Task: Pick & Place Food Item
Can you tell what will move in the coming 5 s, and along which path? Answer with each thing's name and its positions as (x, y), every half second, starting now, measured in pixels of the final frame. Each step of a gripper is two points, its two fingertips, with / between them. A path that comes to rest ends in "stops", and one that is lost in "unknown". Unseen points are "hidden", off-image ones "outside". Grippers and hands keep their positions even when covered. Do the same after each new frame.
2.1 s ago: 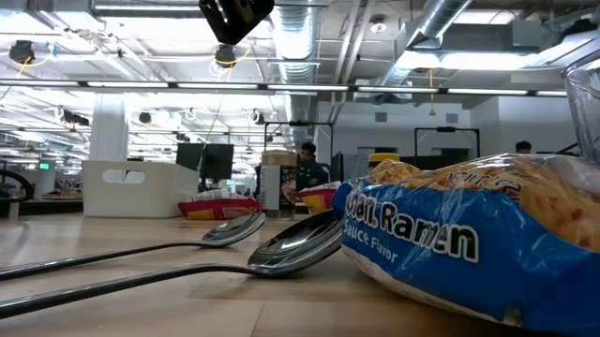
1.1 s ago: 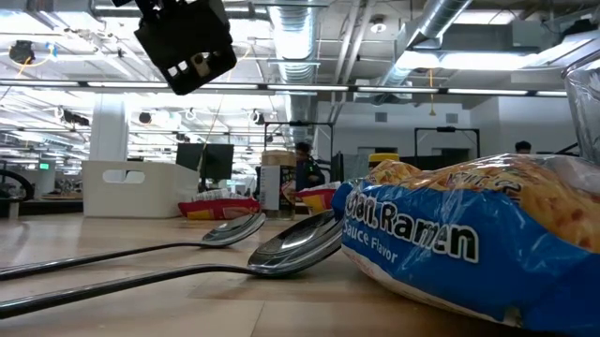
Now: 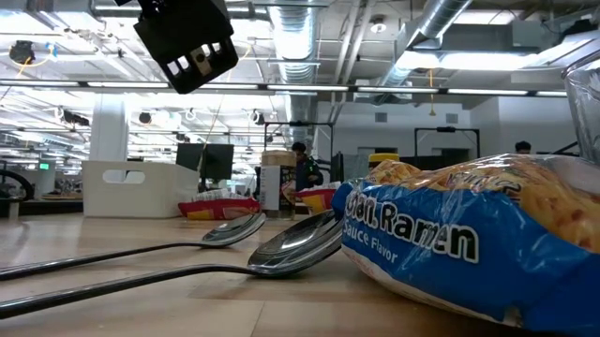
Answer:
robot's left gripper: (220, 36)/outside (220, 35)/outside (232, 42)/outside (233, 41)/outside (233, 42)/outside (233, 42)/outside (233, 42)/outside (233, 42)/outside (233, 42)/outside (231, 4)/outside outside

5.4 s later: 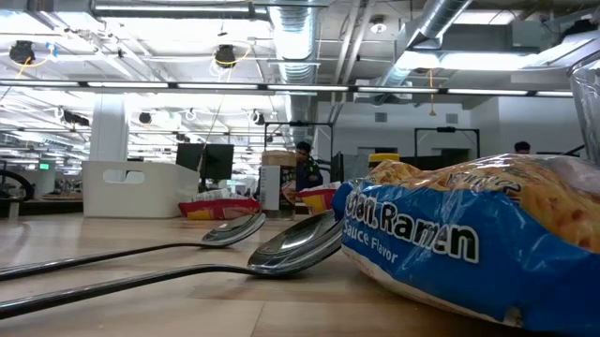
robot's left gripper: outside (186, 12)/outside (183, 29)/(178, 7) (183, 29)/(178, 7) (187, 24)/(183, 0) stops
robot's right gripper: outside (376, 25)/(389, 32) (395, 66)/(408, 67) (393, 87)/(405, 88) (379, 103)/(388, 104) (385, 125)/(394, 126) (388, 138)/(398, 139) (385, 138)/(402, 140) (366, 137)/(396, 141) (365, 138)/(395, 141) (362, 157)/(394, 160)

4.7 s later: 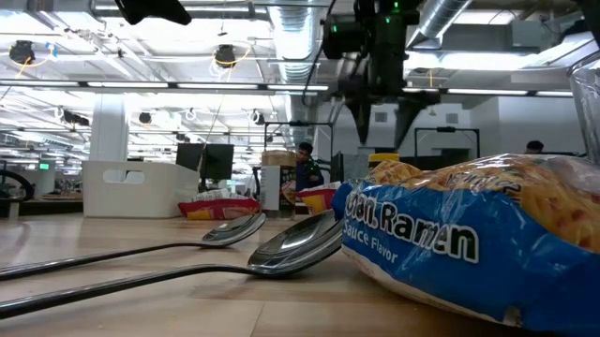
yellow-capped bottle: (383, 194) (383, 194) (383, 194) (383, 194) (383, 194) (383, 194) (387, 191) (392, 158) (390, 87) (408, 26) (452, 4)
robot's right gripper: (365, 147)/(396, 149) (362, 159)/(394, 162) (363, 178)/(396, 182) (362, 178)/(395, 182) (367, 179)/(391, 181) (367, 179)/(392, 181) (367, 179)/(392, 181) (376, 150)/(400, 151) (374, 72)/(394, 82) outside/(403, 10) outside

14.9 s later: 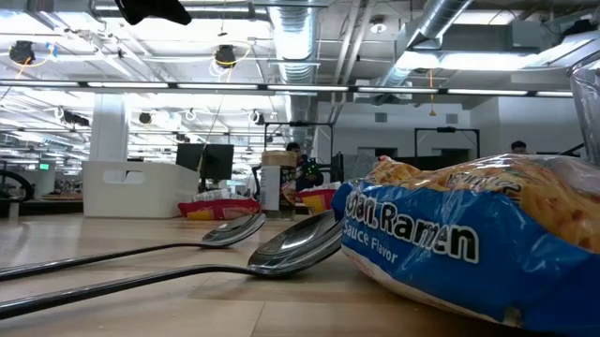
robot's right gripper: outside outside outside outside outside outside outside outside outside/(423, 26) (485, 41)/(500, 69) (499, 113)/(529, 121)

